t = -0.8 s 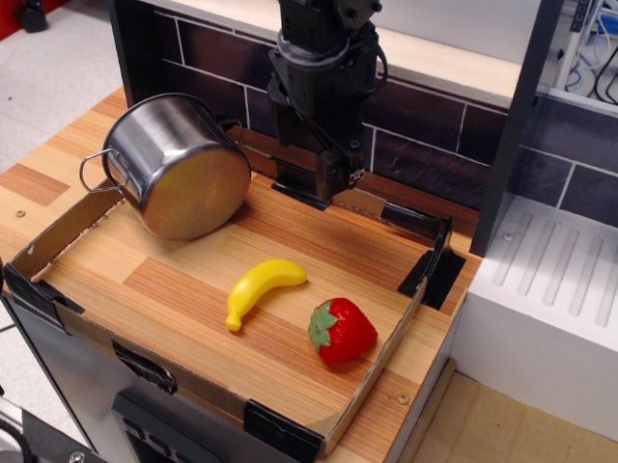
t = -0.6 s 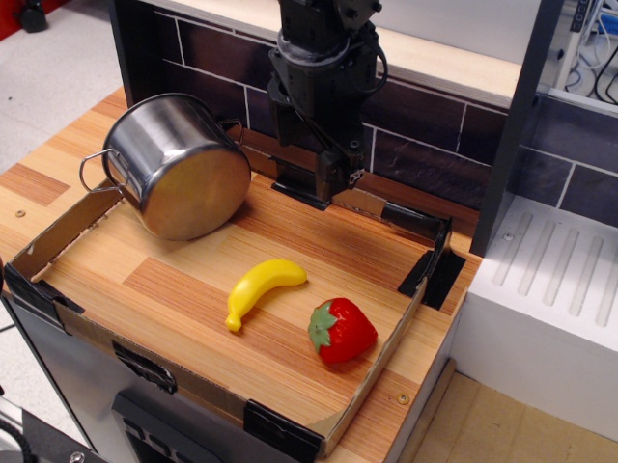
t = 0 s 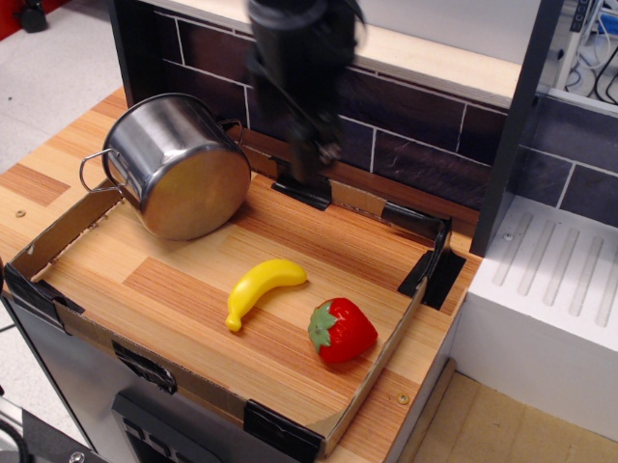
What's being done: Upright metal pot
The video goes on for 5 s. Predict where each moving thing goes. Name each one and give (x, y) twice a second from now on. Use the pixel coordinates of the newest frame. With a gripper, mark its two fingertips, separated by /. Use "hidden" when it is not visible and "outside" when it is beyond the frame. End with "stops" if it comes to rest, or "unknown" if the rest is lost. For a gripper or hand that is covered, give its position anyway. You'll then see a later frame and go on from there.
stainless steel pot: (176, 166) (176, 166) (176, 166) (176, 166) (176, 166) (178, 166) (182, 166) (201, 164) (203, 163) (209, 159) (217, 173)
black robot gripper: (304, 178)/(270, 139) (230, 140)/(201, 102) (195, 124)/(172, 91) (159, 109)/(144, 79) (137, 130)/(130, 98) (119, 153)/(120, 120) (107, 173)/(118, 136) (127, 186)/(140, 149) (126, 183)/(134, 148) (140, 198)/(125, 159) (153, 223)/(129, 171)

